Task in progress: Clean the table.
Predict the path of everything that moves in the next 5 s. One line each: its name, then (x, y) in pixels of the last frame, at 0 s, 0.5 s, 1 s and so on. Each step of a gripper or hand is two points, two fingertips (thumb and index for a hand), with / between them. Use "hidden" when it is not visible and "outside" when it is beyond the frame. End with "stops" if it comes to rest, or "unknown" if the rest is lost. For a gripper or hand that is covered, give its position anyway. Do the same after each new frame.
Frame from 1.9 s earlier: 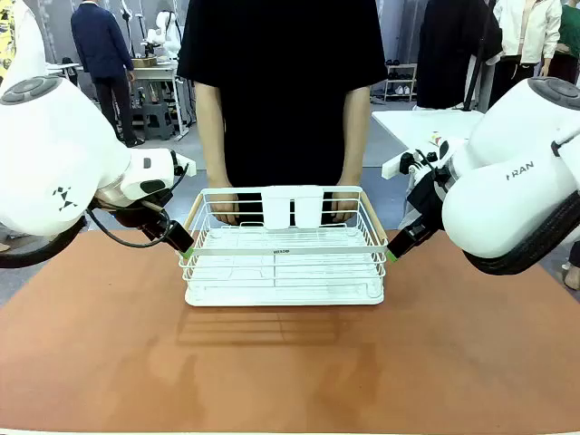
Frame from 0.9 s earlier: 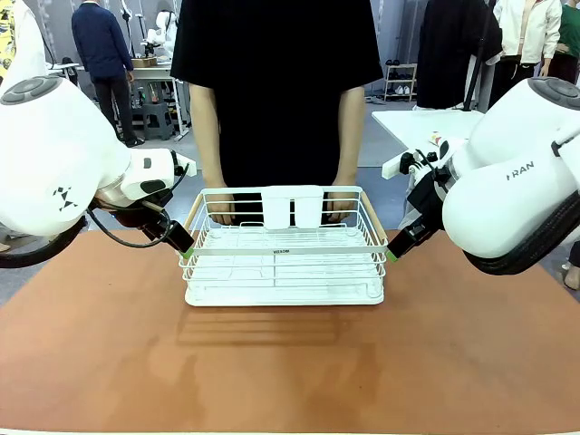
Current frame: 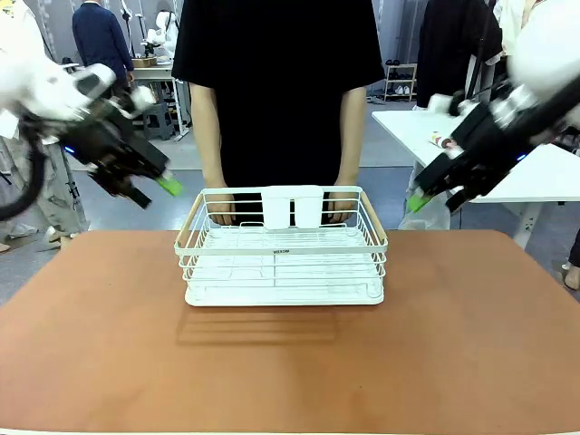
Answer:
pink lint roller: (448, 141) (448, 141) (448, 141) (448, 141) (448, 141) (448, 141) (448, 141) (448, 141) (449, 141) (466, 126) (407, 130)
hand on the left: (233, 216)/(228, 225) (239, 216)/(235, 225) (239, 216)/(236, 225) (238, 216)/(234, 225) (245, 216)/(240, 225) (257, 217)/(252, 226) (270, 217)/(264, 226) (299, 213)/(293, 221) (341, 205)/(334, 213) (344, 201)/(337, 210) (300, 204)/(294, 215)
hand on the right: (327, 214)/(331, 223) (333, 214)/(336, 223) (333, 214)/(337, 223) (332, 214)/(336, 223) (349, 197)/(354, 204) (379, 168)/(386, 171) (408, 140)/(417, 139) (429, 132)/(439, 132) (444, 137)/(454, 141) (467, 124)/(473, 127) (415, 128)/(429, 135)
robot's left gripper: (187, 201)/(159, 209) (93, 151)/(80, 186) outside outside stops
robot's right gripper: (444, 211)/(410, 211) (522, 190)/(501, 151) outside outside stops

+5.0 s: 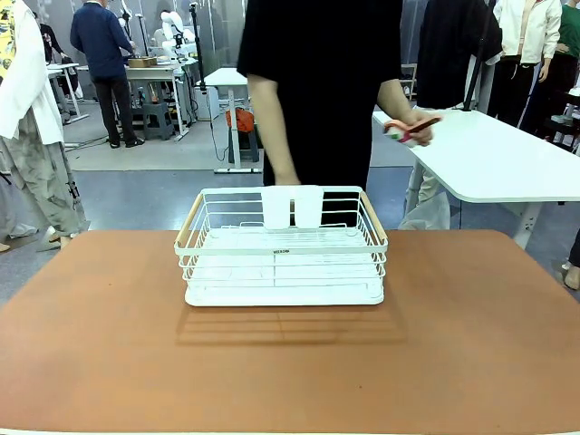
pink lint roller: (407, 130) (385, 133) (447, 145) (490, 155) (502, 162) (506, 160) (502, 160) stops
hand on the left: (300, 204)/(294, 215) (231, 216)/(227, 225) (250, 217)/(245, 226) (262, 217)/(258, 226) (269, 217)/(264, 226) (273, 217)/(268, 226) (270, 217)/(265, 225) (266, 217)/(262, 225) stops
hand on the right: (415, 128)/(429, 135) (385, 128)/(402, 139) (453, 136)/(467, 147) (501, 143)/(513, 154) (511, 150)/(523, 163) (516, 148)/(529, 161) (512, 148)/(526, 161) (507, 149)/(523, 161) stops
robot's right gripper: outside outside outside outside outside outside outside/(564, 116) (568, 169)/(549, 119) (555, 171)/(537, 122) (553, 171)/(535, 122) (534, 160)/(527, 142)

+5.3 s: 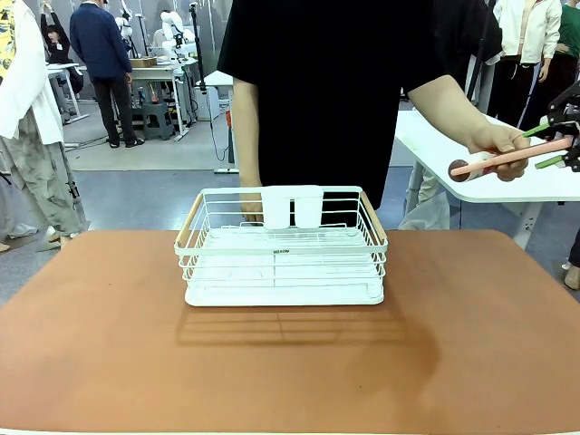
white wire dish rack: (282, 248) (282, 248) (282, 248) (282, 248) (282, 248) (282, 248) (281, 242) (280, 237) (278, 220) (281, 164) (296, 125)
pink lint roller: (498, 160) (499, 162) (499, 163) (499, 163) (499, 163) (499, 163) (499, 163) (500, 163) (507, 165) (516, 168) (503, 176)
hand on the left: (263, 216)/(258, 225) (263, 216)/(258, 225) (262, 216)/(258, 225) (260, 217)/(255, 226) (249, 217)/(244, 226) (210, 217)/(205, 229) (199, 210)/(196, 225) (197, 209)/(191, 223) (208, 204)/(196, 212) (217, 159)/(206, 168) (232, 122)/(222, 134)
hand on the right: (507, 150)/(522, 162) (509, 151)/(523, 163) (511, 150)/(524, 171) (465, 168)/(476, 194) (372, 209)/(379, 218) (372, 208)/(380, 221) (365, 203)/(372, 218) (358, 204)/(368, 216) (355, 200)/(367, 207) (362, 157)/(372, 166) (376, 122)/(384, 133)
robot's right gripper: (535, 162)/(527, 140) (530, 157)/(526, 146) (530, 158)/(526, 147) (530, 158)/(526, 147) (530, 158)/(526, 147) (530, 158)/(526, 147) (530, 158)/(526, 147) (530, 158)/(526, 148) (538, 153)/(531, 143) (551, 152)/(541, 143) (527, 158)/(517, 152)

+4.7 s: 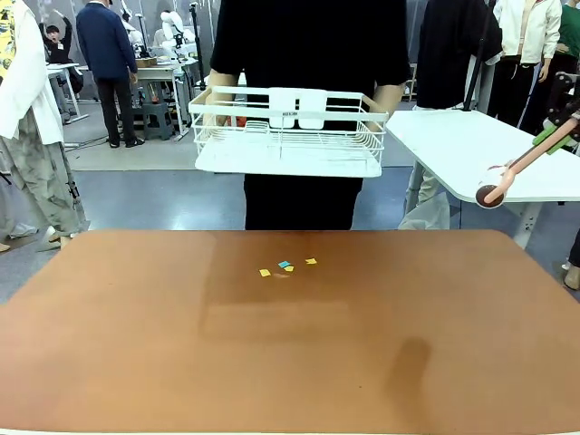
white wire dish rack: (288, 132) (302, 121) (302, 120) (285, 116) (273, 116) (279, 115) (280, 117) (281, 119) (281, 118) (277, 116) (272, 114)
pink lint roller: (517, 169) (495, 180) (470, 189) (459, 193) (459, 193) (459, 195) (441, 212) (414, 227) (384, 239) (370, 247) (369, 252)
hand on the left: (220, 130)/(211, 140) (240, 117)/(229, 130) (239, 118)/(227, 130) (223, 116)/(212, 128) (206, 115)/(200, 128) (213, 111)/(205, 126) (219, 111)/(209, 126) (221, 113)/(211, 127) (220, 113)/(210, 126) (217, 111)/(208, 125) (214, 111)/(205, 125)
hand on the right: (368, 129)/(377, 139) (381, 118)/(388, 129) (375, 117)/(384, 128) (355, 114)/(363, 126) (339, 112)/(347, 126) (347, 110)/(355, 124) (350, 110)/(358, 124) (351, 112)/(359, 126) (351, 111)/(358, 125) (348, 108)/(356, 123) (344, 106)/(353, 121)
robot's right gripper: (546, 152)/(536, 144) (519, 163)/(509, 157) (492, 172)/(484, 166) (485, 177)/(478, 171) (485, 178)/(478, 171) (485, 178)/(478, 171) (465, 201)/(458, 195) (437, 215)/(431, 210) (403, 224)/(397, 219) (388, 240)/(382, 234) (389, 241)/(383, 235)

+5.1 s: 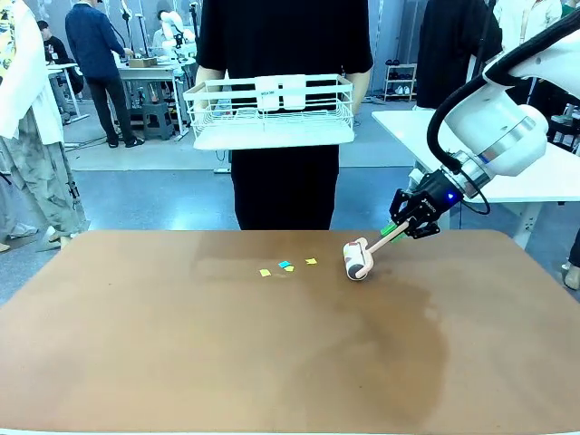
white wire dish rack: (271, 113) (274, 110) (277, 108) (281, 107) (282, 107) (279, 107) (279, 109) (282, 109) (285, 110) (288, 111) (294, 111)
pink lint roller: (369, 253) (368, 254) (351, 254) (320, 255) (293, 257) (270, 258) (253, 259) (239, 260) (246, 259) (255, 234) (304, 222)
yellow paper scrap: (311, 261) (311, 261) (311, 261) hidden (271, 247) hidden hidden (228, 250) hidden hidden hidden
yellow paper scrap: (289, 268) (289, 268) (289, 268) (289, 268) hidden (247, 256) (237, 260) hidden hidden hidden hidden
yellow paper scrap: (265, 273) (265, 273) (265, 273) (265, 273) (265, 273) hidden (242, 260) (221, 261) (233, 259) (238, 233) (288, 220)
blue paper scrap: (284, 264) (284, 264) (284, 264) (284, 264) hidden (252, 251) (239, 253) hidden hidden hidden hidden
hand on the left: (213, 111)/(204, 125) (214, 110)/(205, 123) (215, 107)/(206, 119) (218, 105)/(209, 118) (219, 105)/(210, 118) (220, 104)/(210, 117) (221, 105)/(211, 118) (223, 104)/(214, 117) (226, 105)/(217, 118) (228, 106)/(219, 119) (233, 107)/(224, 120)
hand on the right: (343, 106)/(353, 121) (346, 107)/(354, 121) (349, 107)/(357, 121) (353, 106)/(360, 120) (354, 106)/(361, 120) (354, 107)/(360, 120) (355, 108)/(361, 122) (358, 110)/(364, 123) (361, 111)/(367, 125) (364, 112)/(371, 126) (367, 112)/(374, 126)
robot's right gripper: (389, 241)/(384, 235) (389, 241)/(383, 235) (372, 243)/(367, 237) (341, 246)/(336, 241) (316, 249)/(311, 243) (292, 249)/(286, 244) (275, 251)/(269, 245) (262, 251)/(256, 246) (266, 249)/(260, 244) (277, 226)/(271, 220) (331, 212)/(325, 205)

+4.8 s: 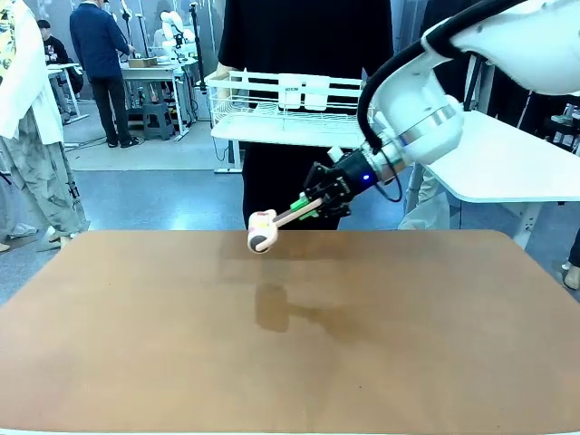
white wire dish rack: (291, 111) (299, 111) (302, 113) (304, 115) (304, 117) (306, 117) (303, 121) (288, 155) (278, 196) (284, 230) (290, 247)
pink lint roller: (275, 227) (348, 215) (420, 209) (456, 208) stops
yellow paper scrap: (260, 225) (331, 212) (400, 208) (434, 208) stops
hand on the left: (231, 106)/(222, 119) (236, 108)/(227, 121) (234, 110)/(226, 127) (233, 113)/(225, 132) (233, 115)/(225, 134) (237, 115)/(228, 134) (244, 115)/(231, 131) (226, 141)/(215, 155) (209, 169)/(202, 184) (204, 196)/(197, 211) (204, 207)/(195, 222)
hand on the right: (366, 112)/(372, 126) (369, 111)/(376, 125) (370, 111)/(378, 126) (372, 113)/(380, 128) (373, 114)/(381, 129) (375, 114)/(383, 130) (371, 116)/(379, 131) (354, 136)/(365, 150) (346, 165)/(362, 180) (349, 194)/(366, 207) (358, 206)/(371, 218)
robot's right gripper: (302, 217)/(297, 210) (378, 204)/(373, 196) (453, 197)/(447, 189) (488, 195)/(481, 189) stops

